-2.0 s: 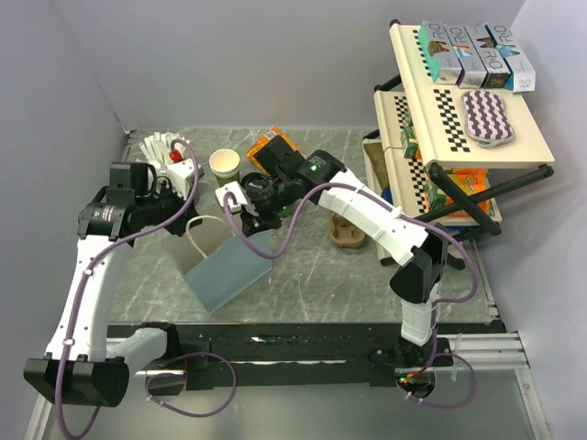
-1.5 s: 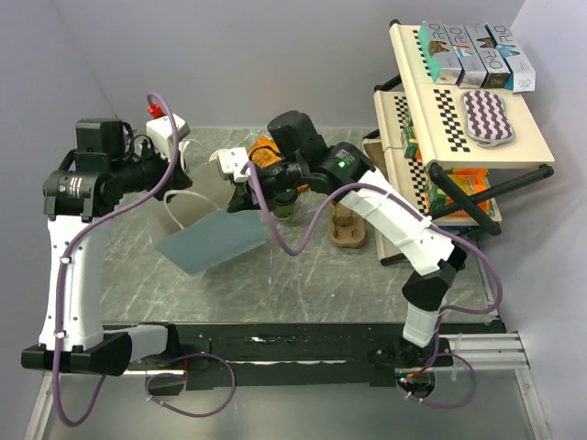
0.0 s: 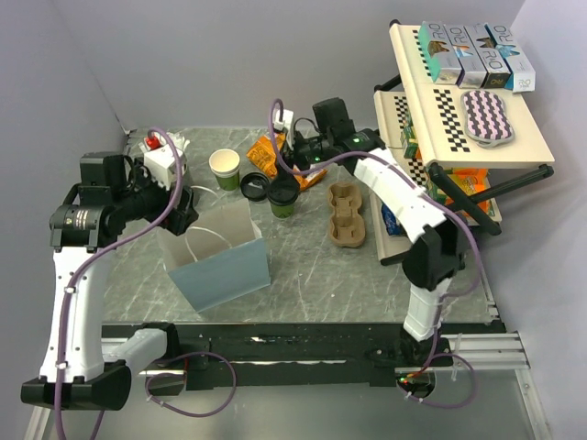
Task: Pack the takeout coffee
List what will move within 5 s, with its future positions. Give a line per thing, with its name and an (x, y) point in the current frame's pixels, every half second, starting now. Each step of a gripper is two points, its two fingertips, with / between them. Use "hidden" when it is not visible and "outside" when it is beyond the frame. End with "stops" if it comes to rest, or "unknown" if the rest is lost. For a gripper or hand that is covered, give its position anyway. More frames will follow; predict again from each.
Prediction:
green coffee cup with black lid: (283, 199) (283, 199) (283, 199) (283, 199) (283, 199) (283, 199) (282, 199) (282, 196) (284, 187) (286, 180) (280, 177)
robot's left gripper: (168, 195)/(197, 214) (172, 206)/(200, 224) (168, 206)/(196, 222) (166, 206)/(194, 221) (167, 206)/(195, 221) (167, 206)/(195, 221) (168, 207)/(196, 223) (170, 205)/(198, 220) (168, 187)/(197, 204) (169, 198)/(193, 217) (187, 212)/(195, 220)
robot's right gripper: (270, 185)/(276, 160) (279, 202)/(279, 179) (280, 205)/(279, 181) (278, 202)/(277, 178) (279, 203)/(278, 180) (279, 203)/(279, 180) (279, 201)/(279, 180) (278, 200)/(280, 179) (279, 186)/(282, 164) (287, 182)/(290, 156) (286, 179)/(289, 150)

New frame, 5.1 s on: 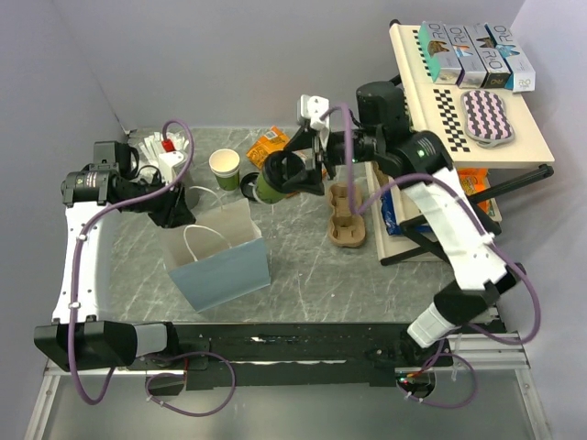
light blue paper bag: (217, 254) (219, 245) (221, 240) (216, 231) (216, 223) (222, 222) (225, 223) (228, 224) (232, 231) (237, 242) (239, 242)
green coffee cup with black lid: (277, 177) (249, 200) (243, 207) (237, 212) (235, 218) (236, 223) (237, 224) (238, 225) (242, 232) (246, 237) (245, 236)
robot's left gripper: (192, 216)/(195, 219) (196, 213)/(196, 213) (191, 208)/(191, 208) (197, 203)/(197, 203) (204, 203)/(204, 203) (205, 206)/(205, 206) (211, 200)/(211, 200) (210, 192)/(210, 192) (216, 202)/(216, 202) (227, 220)/(227, 220) (226, 210)/(226, 210)
robot's right gripper: (281, 185)/(283, 152) (256, 217)/(250, 176) (247, 221)/(242, 183) (243, 227)/(236, 189) (243, 237)/(237, 202) (245, 243)/(236, 209) (246, 243)/(237, 210) (239, 236)/(231, 204) (246, 252)/(237, 221) (254, 258)/(243, 227) (252, 251)/(240, 221)

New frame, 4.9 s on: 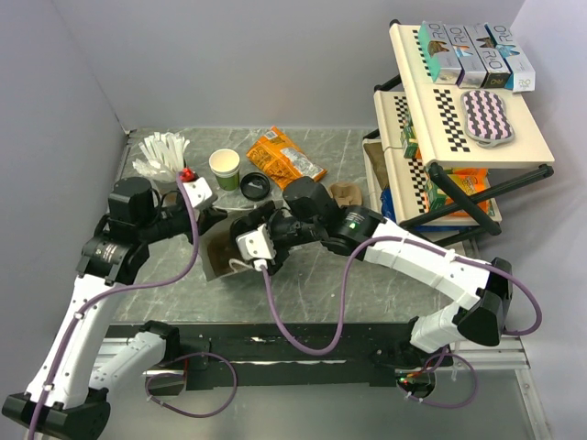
light blue paper bag: (238, 242) (240, 241) (245, 247) (249, 252) (249, 254) (251, 251) (251, 247) (251, 243) (249, 238) (248, 231) (245, 228)
robot's left gripper: (227, 213)/(227, 213) (225, 207)/(225, 207) (230, 223)/(230, 223) (230, 232)/(230, 232) (232, 236)/(232, 236) (233, 235)/(233, 235) (233, 229)/(233, 229) (233, 225)/(233, 225) (234, 220)/(234, 220) (234, 217)/(234, 217) (232, 214)/(232, 214)
robot's right gripper: (252, 252)/(241, 222) (250, 254)/(238, 226) (251, 265)/(239, 238) (260, 263)/(250, 236) (262, 261)/(253, 234) (260, 257)/(252, 231) (260, 250)/(254, 223) (258, 246)/(254, 219) (258, 240)/(255, 214) (256, 234)/(253, 208) (253, 230)/(249, 205)

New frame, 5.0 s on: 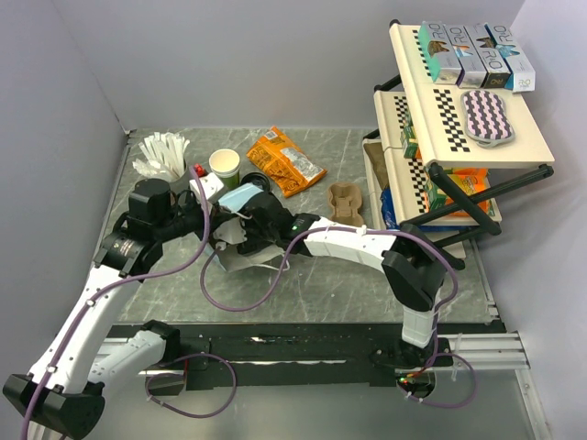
light blue paper bag: (245, 228) (244, 230) (248, 234) (236, 222) (231, 212) (235, 211) (243, 218) (248, 223) (247, 224) (247, 225) (250, 230)
green coffee cup with black lid: hidden hidden hidden (246, 209) (245, 206) hidden hidden hidden hidden hidden (255, 226)
robot's left gripper: (232, 214)/(232, 214) (232, 212)/(232, 212) (235, 210)/(235, 210) (236, 208)/(236, 208) (223, 194)/(223, 194) (207, 174)/(222, 185) (205, 169)/(216, 177) (213, 171)/(213, 171) (214, 170)/(214, 170) (208, 166)/(209, 166) (196, 160)/(209, 170)
robot's right gripper: (253, 230)/(249, 205) (255, 233)/(251, 207) (261, 246)/(256, 213) (257, 237)/(253, 200) (261, 215)/(264, 174) (270, 220)/(272, 186) (256, 205)/(256, 202) (257, 200)/(257, 200) (256, 211)/(256, 211) (254, 193)/(254, 193) (262, 211)/(263, 198)

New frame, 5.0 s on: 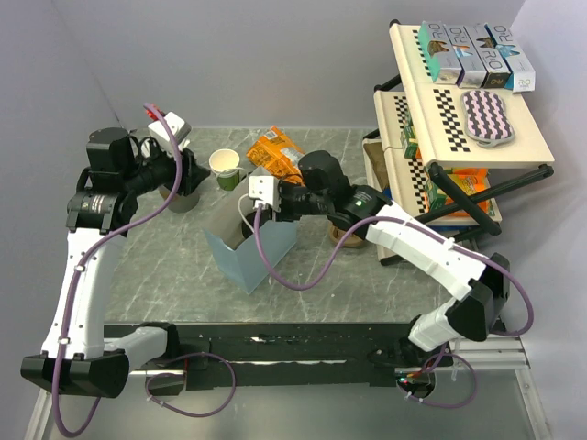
white wrapped straw: hidden (166, 165) (166, 165) (166, 165) (166, 165) (166, 165) (165, 168) (139, 184) (152, 169) (205, 148) (220, 171)
robot's left gripper: (196, 160)/(209, 170) (163, 130)/(183, 138) (172, 142)/(185, 145) (163, 165)/(177, 170) (160, 169)/(172, 173) (161, 172)/(172, 176) (166, 174)/(167, 174) (152, 159)/(152, 159) (137, 140)/(137, 140) (177, 150)/(177, 150) (203, 171)/(203, 171)
robot's right gripper: (262, 211)/(263, 198) (284, 231)/(285, 192) (304, 228)/(311, 189) (302, 227)/(308, 189) (302, 226)/(308, 188) (301, 225)/(307, 186) (301, 224)/(306, 186) (297, 218)/(303, 180) (296, 203)/(305, 166) (311, 178)/(329, 145) (312, 179)/(331, 148)

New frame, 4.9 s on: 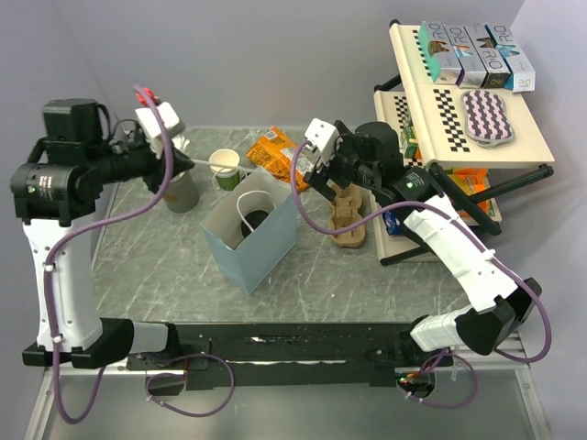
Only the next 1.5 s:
white wrapped straw: (217, 165) (230, 193) (226, 216) (222, 227)
robot's left gripper: (194, 163)/(194, 163) (210, 187)/(210, 187) (207, 205)/(209, 211) (209, 167)/(226, 201)

